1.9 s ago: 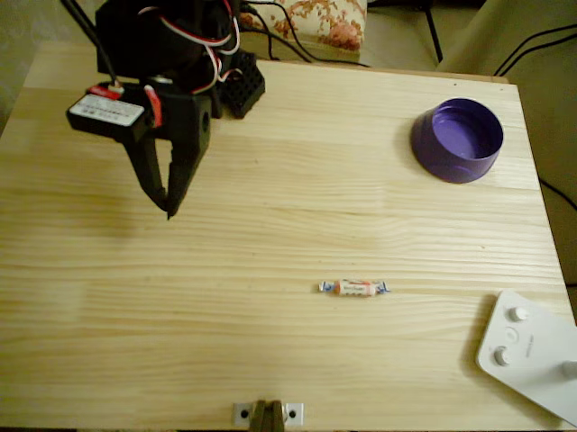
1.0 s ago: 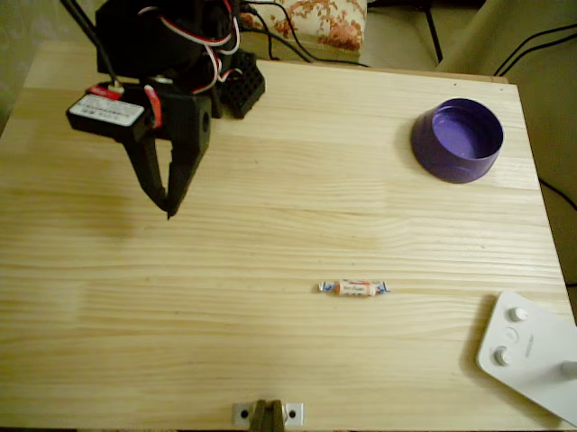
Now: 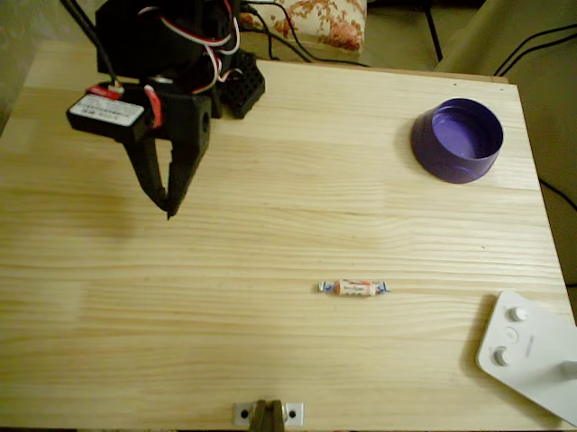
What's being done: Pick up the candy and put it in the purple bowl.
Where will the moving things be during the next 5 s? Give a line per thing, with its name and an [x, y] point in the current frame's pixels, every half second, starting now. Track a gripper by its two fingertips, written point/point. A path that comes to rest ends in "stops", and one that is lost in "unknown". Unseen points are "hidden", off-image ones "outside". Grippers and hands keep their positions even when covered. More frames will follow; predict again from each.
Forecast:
gripper: [161, 215]/[161, 215] [161, 215]/[161, 215] [165, 216]/[165, 216] [165, 216]/[165, 216] [160, 218]/[160, 218] [164, 219]/[164, 219] [168, 208]/[168, 208] [181, 232]/[182, 232] [288, 277]/[288, 277] [365, 287]/[365, 287] [396, 274]/[398, 255]

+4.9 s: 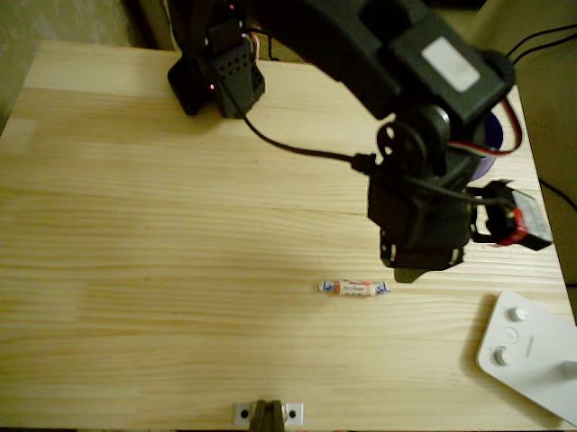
wrapped candy: [354, 288] [354, 288] [355, 287] [355, 287] [357, 281] [362, 273] [393, 227] [459, 133] [502, 81] [506, 88] [483, 104]
gripper: [401, 273]/[402, 260] [369, 282]/[373, 253] [349, 276]/[354, 247] [357, 282]/[362, 259] [357, 282]/[360, 271] [359, 282]/[362, 272] [390, 231]/[396, 221] [457, 151]/[462, 141] [500, 79]/[499, 70] [504, 101]/[501, 92] [481, 111]/[478, 103]

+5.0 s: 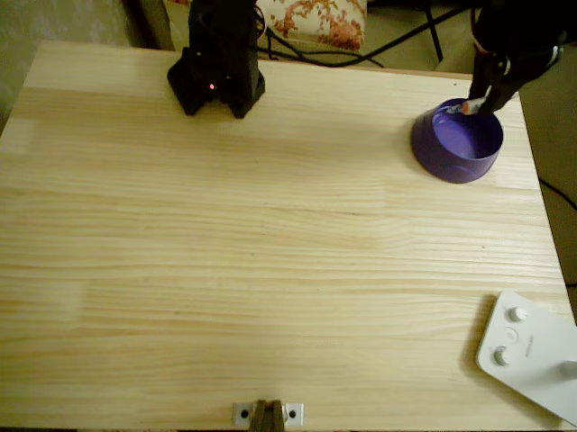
wrapped candy: [483, 104] [476, 108] [470, 128] [465, 142] stops
gripper: [481, 111]/[478, 103] [476, 116]/[474, 108] [478, 117]/[475, 108] [475, 118]/[470, 100] [474, 123]/[474, 123] [467, 113]/[467, 113] [401, 154]/[401, 154] [280, 212]/[280, 212] [133, 198]/[133, 198] [131, 205]/[131, 205] [155, 217]/[155, 217]

